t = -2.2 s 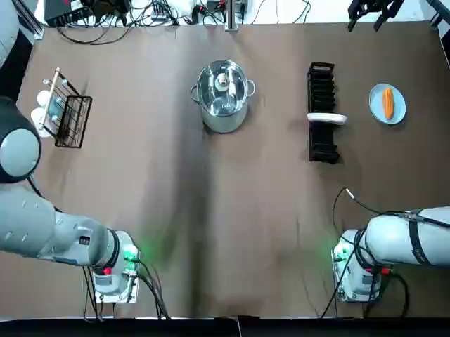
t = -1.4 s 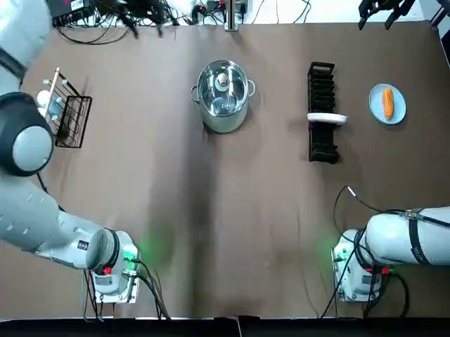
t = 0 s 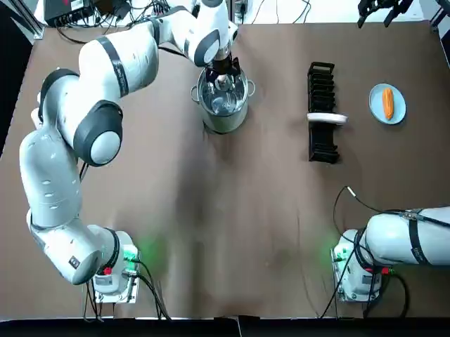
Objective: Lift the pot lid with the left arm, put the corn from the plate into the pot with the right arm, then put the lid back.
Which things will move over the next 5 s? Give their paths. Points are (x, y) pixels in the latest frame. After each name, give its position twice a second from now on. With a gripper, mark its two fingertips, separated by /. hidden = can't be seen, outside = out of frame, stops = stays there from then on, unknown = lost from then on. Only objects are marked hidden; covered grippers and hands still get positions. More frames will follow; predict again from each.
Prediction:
glass pot lid: (222, 88) (222, 88) (222, 88) (222, 88) (222, 88) (218, 76) (201, 65) (178, 57) (155, 49) stops
left gripper: (212, 84)/(235, 81) (213, 86)/(233, 84) (214, 87)/(232, 85) (216, 86)/(228, 84) (217, 86)/(227, 84) (212, 73)/(223, 72) (196, 62)/(206, 61) (173, 54)/(184, 53) (151, 46)/(161, 45) stops
right gripper: (359, 27)/(386, 27) (359, 34)/(385, 33) (361, 35)/(388, 35) (372, 35)/(399, 34) (377, 35)/(405, 34) (375, 33)/(402, 32) (370, 37)/(396, 37) (364, 44)/(388, 45) (359, 51)/(380, 53) (365, 64)/(385, 67) (373, 79)/(392, 81)

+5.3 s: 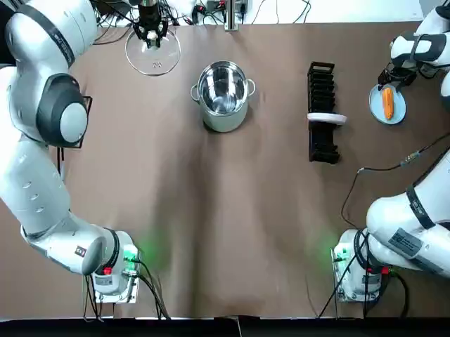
orange corn cob: (388, 103) (388, 103) (386, 105) (376, 79) (332, 65) (285, 73) (250, 85) (233, 92) (228, 95) (223, 99) (222, 99)
right gripper: (379, 88)/(397, 91) (382, 99)/(397, 100) (380, 102)/(392, 100) (370, 78)/(380, 75) (326, 63)/(336, 59) (279, 69)/(291, 67) (245, 79)/(256, 78) (228, 85)/(240, 85) (222, 90)/(235, 89) (216, 94)/(230, 94) (217, 81)/(238, 82)

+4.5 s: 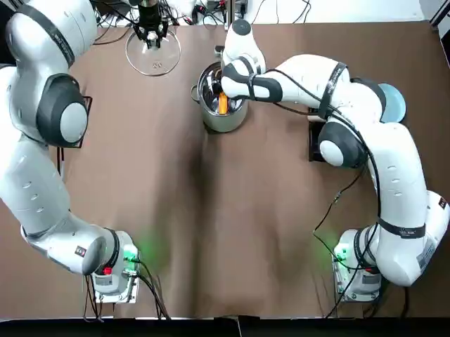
glass pot lid: (153, 50) (157, 51) (168, 56) (196, 60) (216, 66) (223, 73) (224, 79) (224, 83) (223, 86) stops
left gripper: (148, 47)/(158, 46) (153, 49)/(162, 48) (163, 52)/(173, 51) (190, 56)/(200, 55) (211, 64)/(220, 62) (218, 71)/(227, 70) (219, 76)/(228, 75) (219, 80)/(229, 79) (219, 83)/(229, 82) stops
right gripper: (216, 94)/(230, 94) (219, 80)/(239, 81) (238, 62)/(259, 63) (296, 28)/(317, 27) (345, 16)/(368, 15) (366, 9)/(393, 7) (373, 10)/(400, 10) (377, 12)/(404, 12) (378, 15)/(405, 14) (383, 13)/(410, 12) (383, 9)/(411, 9)

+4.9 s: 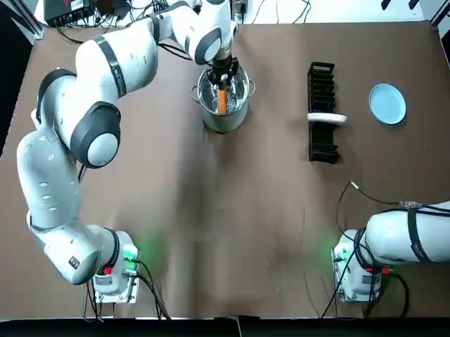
left gripper: (219, 86)/(229, 85) (219, 86)/(228, 85) (218, 86)/(228, 84) (217, 85)/(227, 84) (218, 84)/(227, 83) (218, 84)/(228, 83) (216, 86)/(229, 84) (213, 82)/(229, 79) (205, 70)/(226, 64) (183, 50)/(207, 45) (150, 33)/(175, 33)
right gripper: (383, 9)/(411, 8) (382, 10)/(410, 10) (380, 13)/(407, 13) (379, 16)/(406, 16) (380, 16)/(407, 16) (382, 15)/(408, 15) (381, 15)/(408, 16) (382, 16)/(408, 17) (384, 18)/(410, 19) stops

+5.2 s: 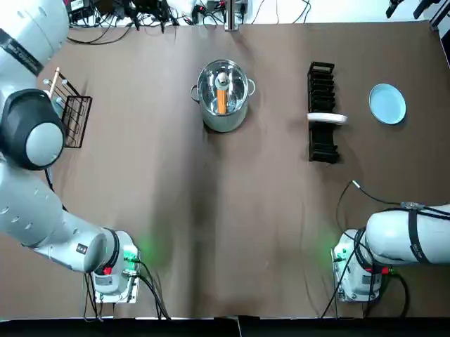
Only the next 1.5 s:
left gripper: (138, 30)/(163, 32) (96, 21)/(122, 23) (85, 20)/(111, 23) (87, 21)/(114, 24)

